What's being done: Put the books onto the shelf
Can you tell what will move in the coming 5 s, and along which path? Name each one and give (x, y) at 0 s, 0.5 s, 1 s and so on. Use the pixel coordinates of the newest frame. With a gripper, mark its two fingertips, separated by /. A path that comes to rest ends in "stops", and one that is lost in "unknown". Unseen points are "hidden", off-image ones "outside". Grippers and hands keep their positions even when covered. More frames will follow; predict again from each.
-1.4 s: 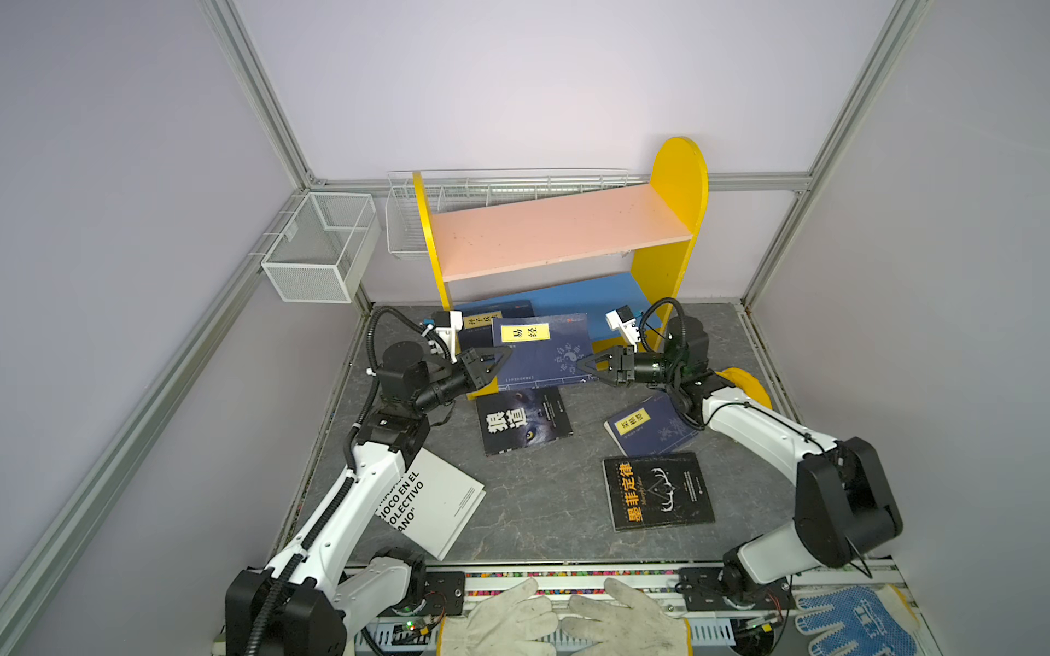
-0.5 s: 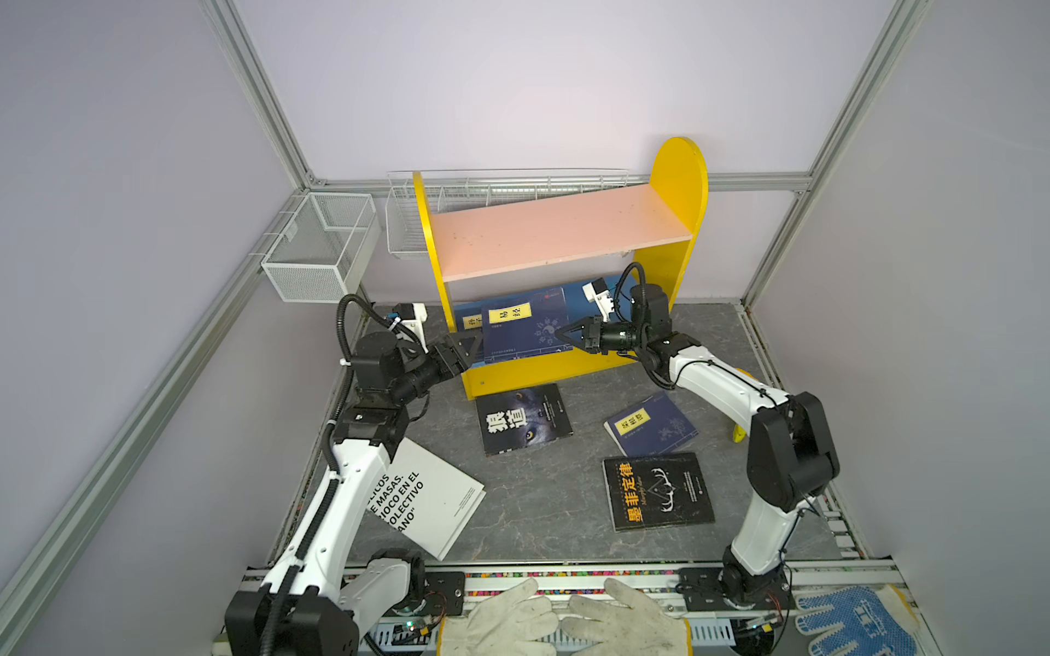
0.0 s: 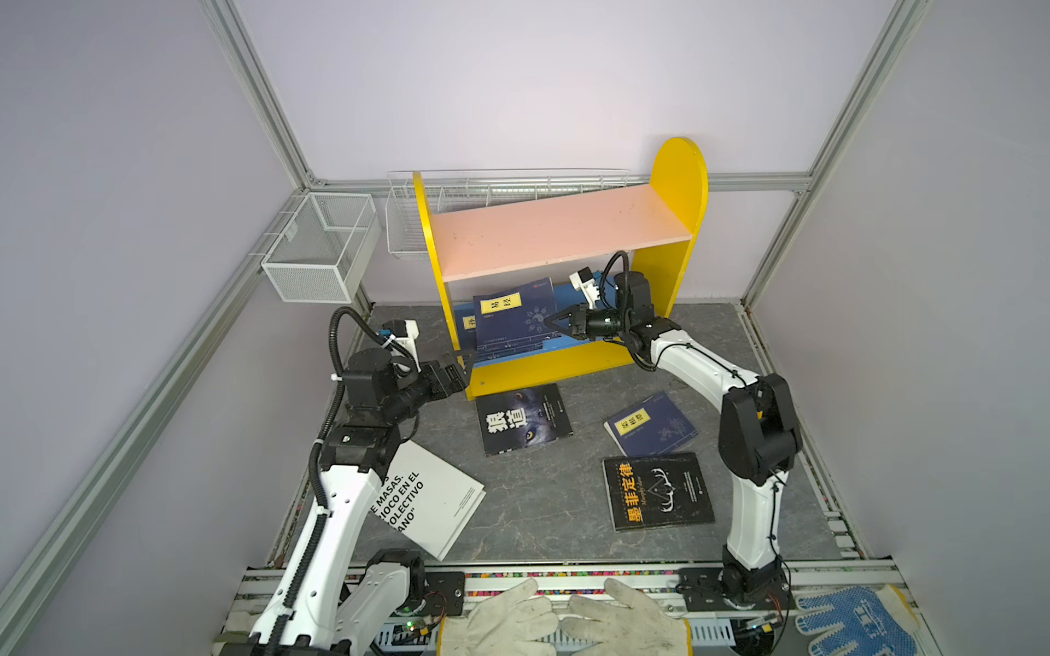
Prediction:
navy book with yellow label: (517, 315) (509, 317) (502, 319) stops
robot's left gripper: (438, 363)/(472, 353) (437, 368)/(472, 357) (443, 369)/(476, 356) (444, 363)/(477, 350) (440, 364)/(473, 349) (449, 363)/(481, 348) (443, 364)/(475, 346) (444, 341)/(480, 328) (477, 414)/(508, 405) (542, 444)/(573, 439) (594, 433)/(619, 428)
robot's right gripper: (544, 322)/(546, 323) (528, 316)/(530, 317) (525, 327)/(526, 328) (524, 325)/(526, 326) (525, 327)/(526, 328) (525, 330)/(527, 331) (523, 323)/(535, 324) (542, 328)/(561, 329) (581, 367)/(606, 365) (633, 408)/(669, 415) (663, 422)/(696, 439)

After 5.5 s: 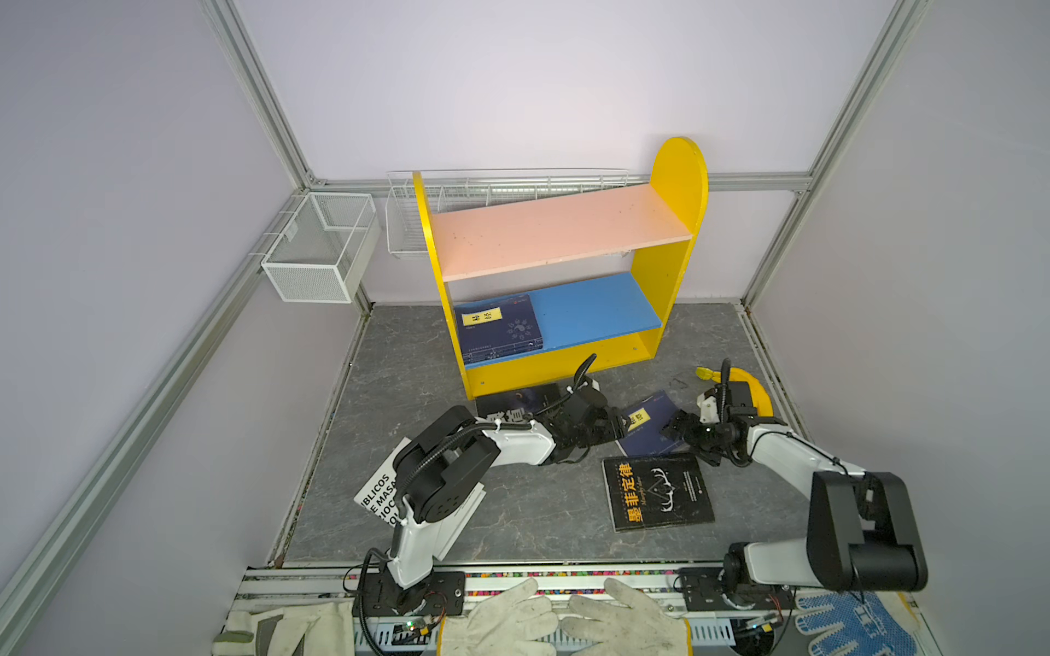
navy book with yellow label: (651, 426) (650, 421) (648, 418) (645, 415) (644, 413) (642, 413) (621, 396) (618, 400) (603, 414) (602, 418) (616, 403)
robot's left gripper: (608, 428)/(630, 422) (623, 417)/(636, 414) (631, 414)/(654, 408) (632, 417)/(658, 412) (634, 407)/(646, 405) (628, 407)/(629, 406) (615, 373)/(617, 372) (607, 391)/(609, 390) (593, 403)/(594, 403) (580, 411)/(582, 410) (551, 398)/(575, 390)
robot's right gripper: (660, 431)/(689, 449) (657, 426)/(679, 441) (652, 419)/(673, 434) (650, 413)/(668, 428) (651, 414)/(666, 427) (653, 397)/(676, 414) (655, 387)/(674, 404) (632, 391)/(644, 410) (621, 400)/(626, 413) (614, 399)/(619, 406) (632, 390)/(634, 391)

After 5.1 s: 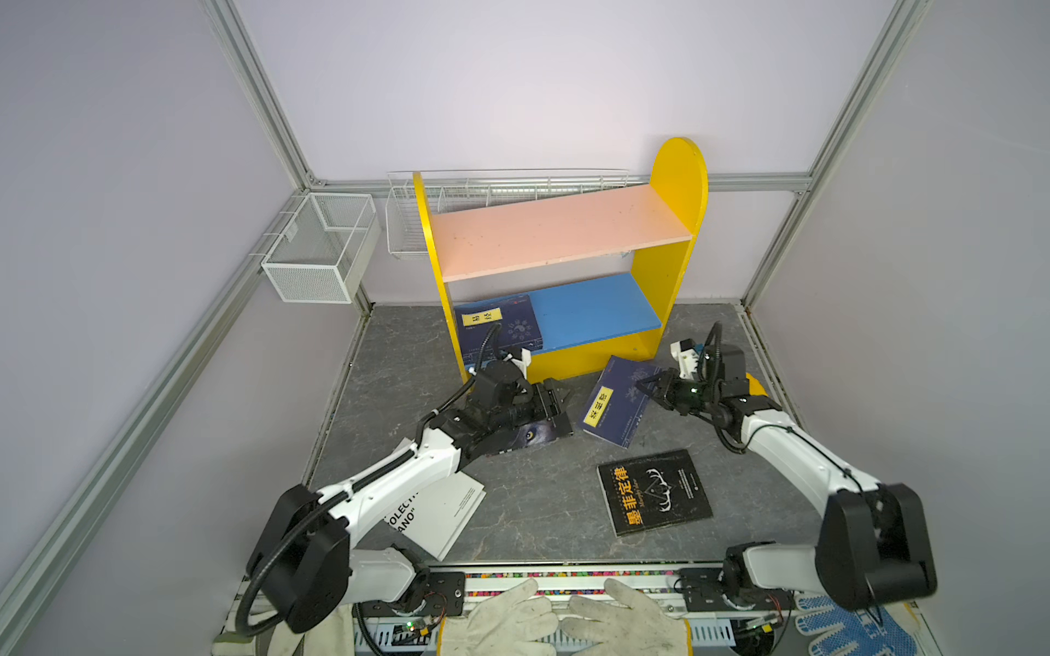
navy book with yellow label: (619, 400) (630, 361) (626, 340) (606, 335) (582, 332) (567, 343) (560, 366) (557, 368) (549, 347) (529, 319) (510, 313)
robot's left gripper: (547, 399)/(572, 390) (558, 400)/(579, 388) (578, 391)/(595, 377) (592, 364)/(598, 355) (577, 351)/(577, 350) (530, 368)/(531, 367) (529, 377)/(530, 376) (529, 379)/(530, 378) (476, 360)/(497, 353) (428, 377)/(465, 363) (427, 380)/(465, 365)
robot's right gripper: (636, 384)/(638, 386) (660, 340)/(661, 342) (647, 328)/(648, 330) (643, 322)/(644, 324) (623, 324)/(629, 332) (604, 345)/(607, 349) (597, 363)/(598, 367) (591, 375)/(591, 376) (580, 348)/(581, 349) (554, 324)/(555, 326) (536, 312)/(537, 313)

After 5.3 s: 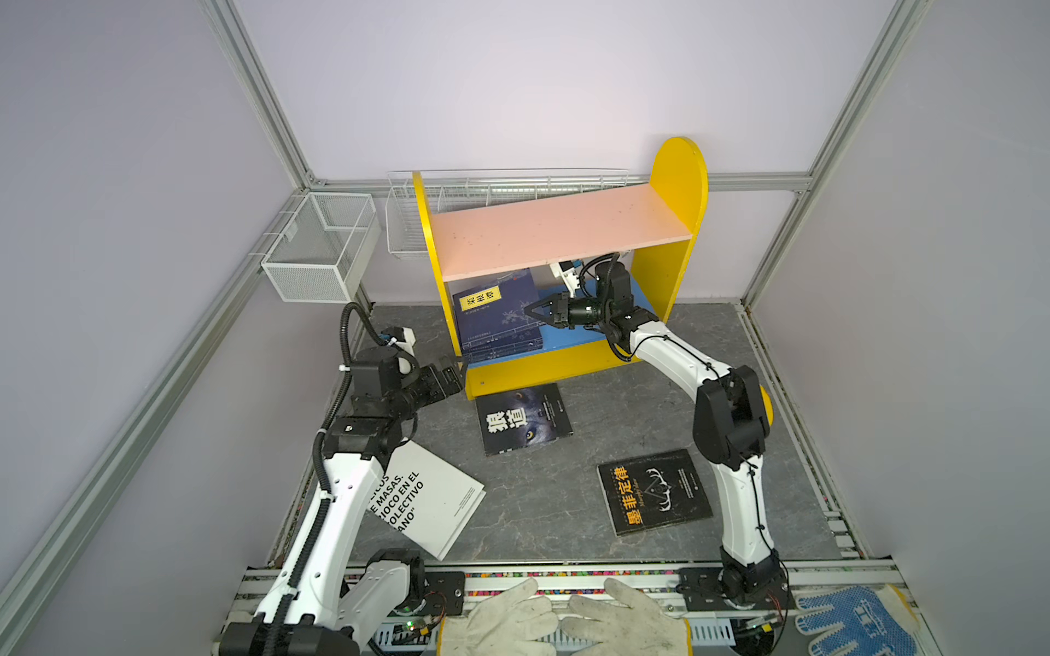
robot's left gripper: (428, 376)/(464, 361) (431, 370)/(466, 355) (434, 369)/(467, 353) (438, 367)/(469, 349) (440, 358)/(470, 339) stops
robot's right gripper: (525, 310)/(526, 311) (523, 322)/(524, 323) (520, 317)/(521, 318) (520, 320)/(522, 321) (521, 320)/(522, 322) (521, 323)/(522, 324) (522, 323)/(523, 325) (522, 327)/(523, 328) (522, 324)/(526, 327) (540, 314)/(551, 318) (536, 323)/(542, 324)

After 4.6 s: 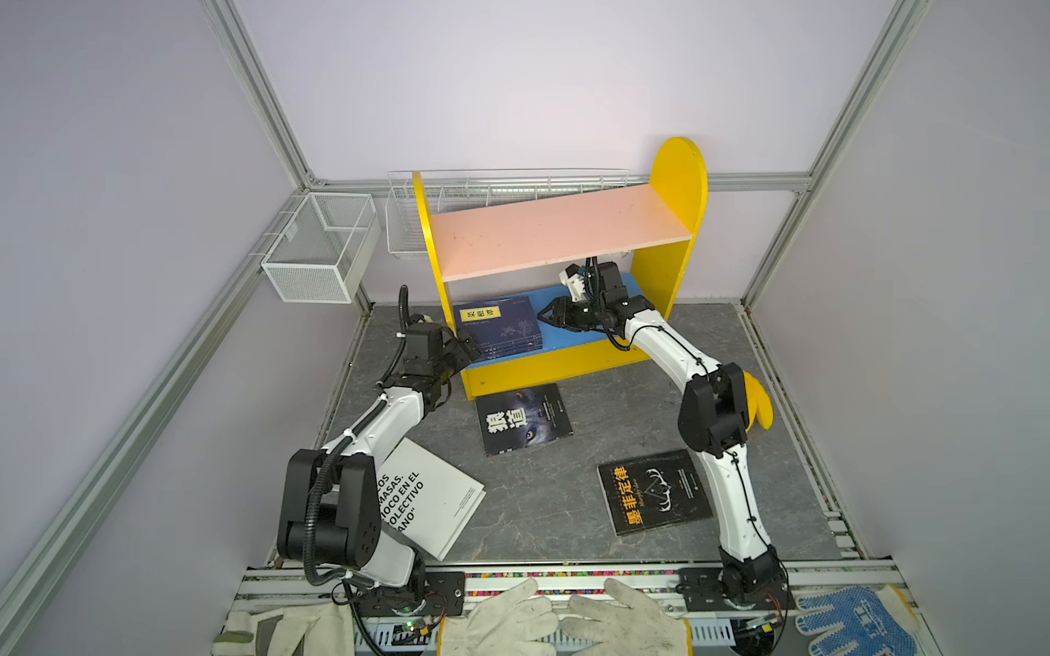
robot's left gripper: (445, 360)/(474, 340) (445, 360)/(474, 340) (439, 364)/(469, 343) (443, 380)/(475, 366) (457, 435)/(489, 418) (468, 449)/(499, 432) (474, 445)/(504, 428) (480, 441)/(507, 426) (479, 437)/(504, 425) (483, 433)/(500, 426) (489, 424)/(497, 421)
robot's right gripper: (538, 316)/(549, 319) (537, 325)/(542, 326) (540, 324)/(549, 325) (564, 331)/(585, 331) (569, 375)/(594, 372) (584, 406)/(613, 407) (576, 419)/(604, 421) (564, 420)/(588, 423) (550, 414)/(568, 417) stops

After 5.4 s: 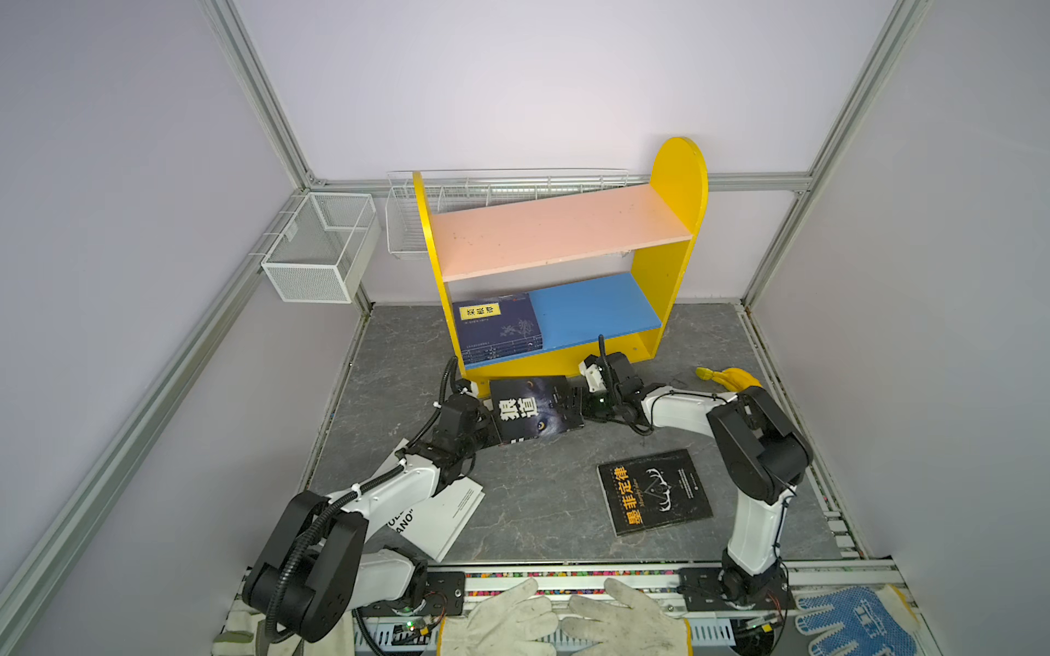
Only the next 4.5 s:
dark book with white characters: (535, 408) (544, 398) (546, 391) (544, 394) (540, 404) (551, 414) (594, 411) (602, 410) stops
white book with black text: (420, 499) (420, 499) (420, 499) (420, 499) (420, 499) (420, 499) (420, 499) (420, 499) (440, 482) (463, 462)
robot's left gripper: (498, 421)/(499, 420) (507, 402)/(509, 402) (510, 396)/(511, 396) (509, 398)/(511, 398) (506, 415)/(507, 415) (487, 429)/(510, 417) (395, 444)/(424, 417) (365, 516)/(389, 473) (407, 511)/(424, 476) (443, 473)/(465, 448)
robot's right gripper: (555, 406)/(574, 411) (571, 392)/(591, 406) (573, 415)/(592, 437) (565, 413)/(573, 435) (568, 410)/(570, 418) (585, 401)/(586, 407) (631, 397)/(635, 402) (639, 400)/(649, 411) (620, 379)/(645, 389) (543, 399)/(568, 399)

